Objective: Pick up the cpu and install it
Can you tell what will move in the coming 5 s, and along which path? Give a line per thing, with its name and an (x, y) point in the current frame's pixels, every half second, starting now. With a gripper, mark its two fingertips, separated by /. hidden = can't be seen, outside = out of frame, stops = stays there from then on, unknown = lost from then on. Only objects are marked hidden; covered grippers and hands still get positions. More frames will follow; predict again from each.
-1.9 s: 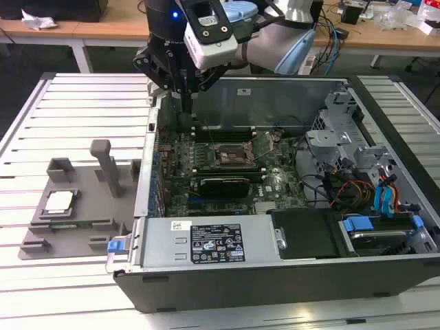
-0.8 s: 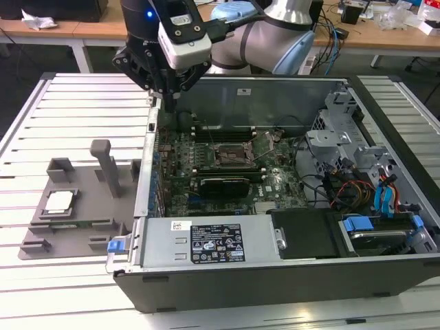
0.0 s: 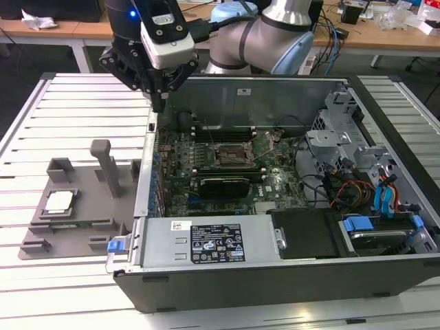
gripper: (165, 123)/(164, 123) (155, 124)/(155, 123) (143, 124)/(143, 124) (132, 124)/(131, 124) (125, 124)/(124, 124) (115, 125)/(115, 125) (107, 125)/(106, 125) (101, 125)/(101, 125) (95, 125)/(95, 125) (89, 126)/(89, 126) (81, 126)/(81, 126)

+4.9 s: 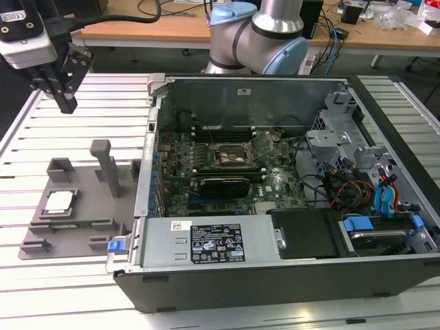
gripper: (82, 126)/(82, 126) (74, 126)/(74, 126) (66, 126)/(65, 126) (57, 129)/(57, 129) (43, 136)/(43, 136) (30, 143)/(30, 143) (24, 144)/(23, 144) (24, 144)/(23, 144) (26, 144)/(21, 144) (33, 144)/(13, 144) (37, 145)/(7, 146)

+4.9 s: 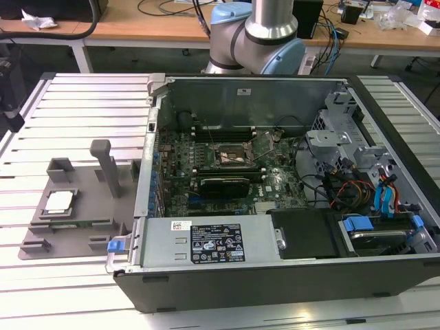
gripper: (37, 145)/(7, 145) (37, 145)/(7, 146) (41, 145)/(2, 146) (43, 148)/(5, 150) (45, 151)/(7, 153) (46, 153)/(8, 154) (47, 155)/(10, 156) (49, 157)/(12, 159) (50, 159)/(14, 161) (51, 161)/(15, 163) (53, 163)/(17, 165)

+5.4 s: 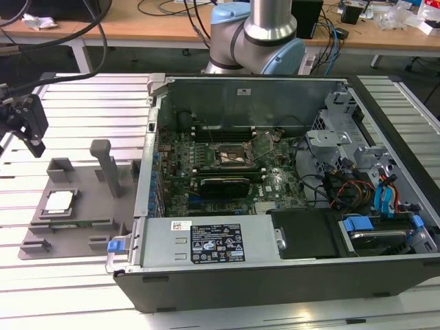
gripper: (54, 165)/(19, 167) (55, 167)/(20, 169) (57, 169)/(22, 171) (58, 171)/(24, 173) (59, 173)/(25, 174) (60, 175)/(26, 176) (61, 177)/(28, 178) (63, 178)/(29, 180) (64, 180)/(31, 182) stops

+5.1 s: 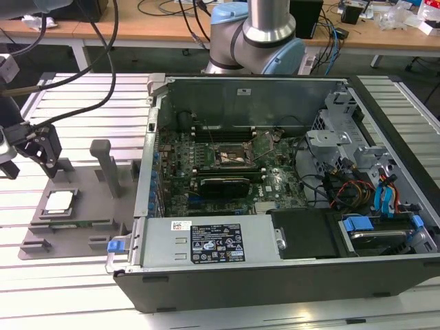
gripper: (66, 183)/(33, 185) (66, 184)/(34, 186) (68, 186)/(36, 188) (68, 187)/(37, 189) (69, 190)/(38, 192) (70, 191)/(38, 194) (73, 196)/(42, 198) (74, 198)/(43, 200) (75, 199)/(44, 201) stops

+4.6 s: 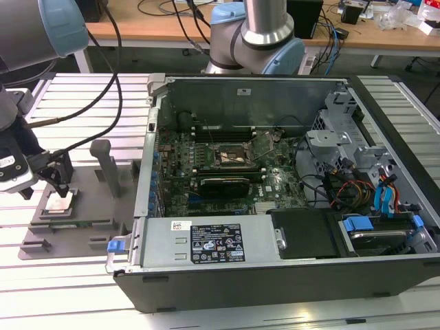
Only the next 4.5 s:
gripper: (75, 200)/(45, 202) (76, 201)/(46, 204) (83, 204)/(53, 207) (84, 204)/(54, 207) (86, 205)/(57, 208) (86, 206)/(58, 209) (85, 207)/(60, 209) stops

